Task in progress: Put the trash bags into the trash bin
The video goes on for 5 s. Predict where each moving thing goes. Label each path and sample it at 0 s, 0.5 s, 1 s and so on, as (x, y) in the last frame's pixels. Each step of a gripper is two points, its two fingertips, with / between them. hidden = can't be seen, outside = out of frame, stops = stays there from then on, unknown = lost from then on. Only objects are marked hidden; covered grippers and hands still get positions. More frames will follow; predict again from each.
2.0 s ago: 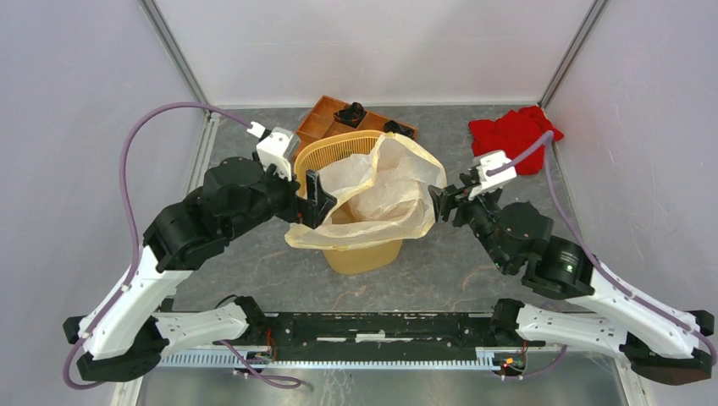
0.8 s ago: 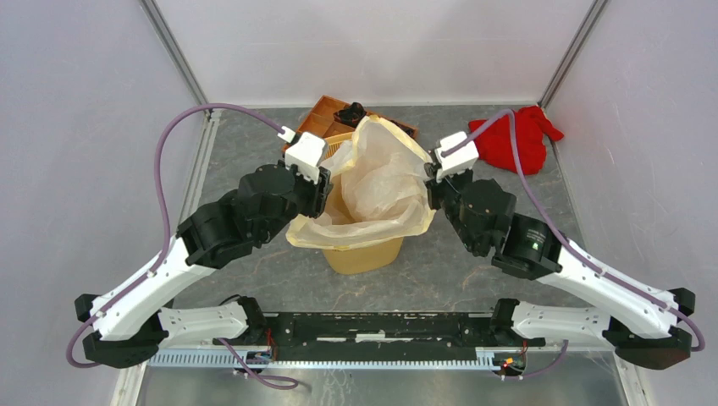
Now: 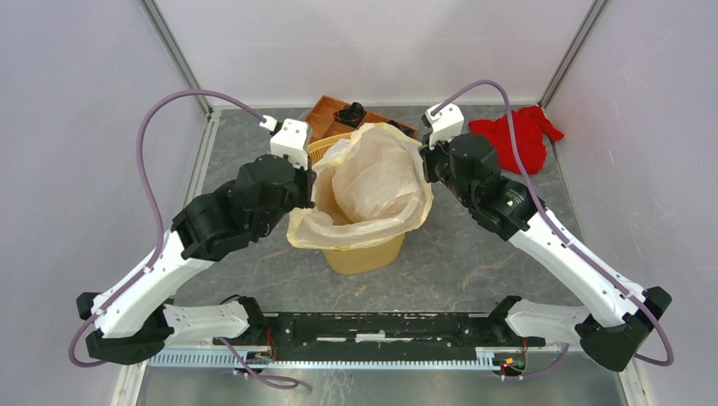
translucent cream trash bag: (363, 190) (360, 186) (357, 182) (353, 180) (353, 189) (353, 193) (354, 194) (355, 196) (353, 199) (351, 207) (351, 209)
robot's left gripper: (314, 173)/(314, 173) (288, 151)/(288, 151) (277, 141)/(284, 139) (291, 155)/(297, 153) (297, 180)/(301, 179) (279, 196)/(291, 193) (254, 208)/(277, 192) (293, 218)/(300, 207) (308, 219)/(309, 217) (308, 239)/(308, 238) (263, 227)/(277, 210)
robot's right gripper: (422, 149)/(422, 149) (415, 142)/(415, 142) (406, 144)/(406, 144) (398, 155)/(398, 155) (401, 176)/(401, 176) (412, 179)/(416, 177) (433, 185)/(458, 179) (416, 199)/(429, 193) (404, 214)/(408, 210) (401, 236)/(407, 234) (414, 214)/(435, 206)

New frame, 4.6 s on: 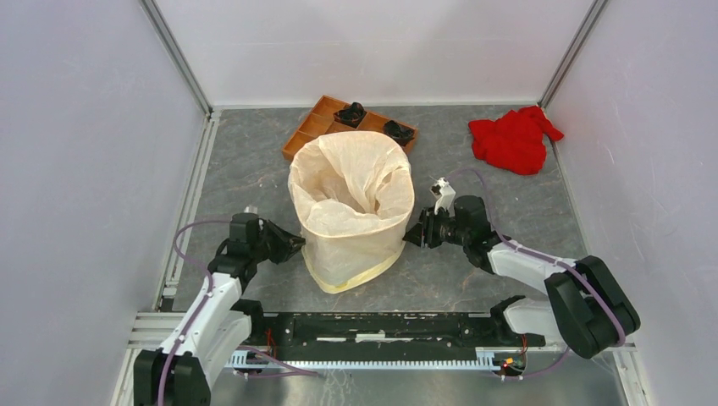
translucent cream trash bag: (351, 209) (350, 209) (351, 209) (352, 209) (348, 200) (344, 192) (341, 186) (342, 187) (341, 187) (309, 196) (277, 207)
yellow trash bin: (352, 204) (352, 204) (352, 204) (353, 204) (349, 200) (345, 197) (342, 193) (342, 193) (341, 193) (311, 202) (279, 212)
robot's left gripper: (304, 243)/(305, 241) (255, 209)/(271, 193) (342, 165)/(364, 171) (353, 200)/(367, 205) (352, 220)/(362, 223) (349, 234)/(356, 236) (352, 213)/(368, 218) (347, 195)/(370, 202) (288, 157)/(319, 171) (286, 170)/(315, 186) (283, 171)/(311, 188)
robot's right gripper: (402, 236)/(408, 234) (420, 203)/(445, 194) (426, 199)/(455, 186) (428, 207)/(457, 194) (428, 212)/(457, 199) (427, 220)/(455, 208) (425, 221)/(453, 208) (422, 216)/(449, 205) (400, 188)/(426, 179) (356, 208)/(381, 202) (322, 233)/(346, 223)

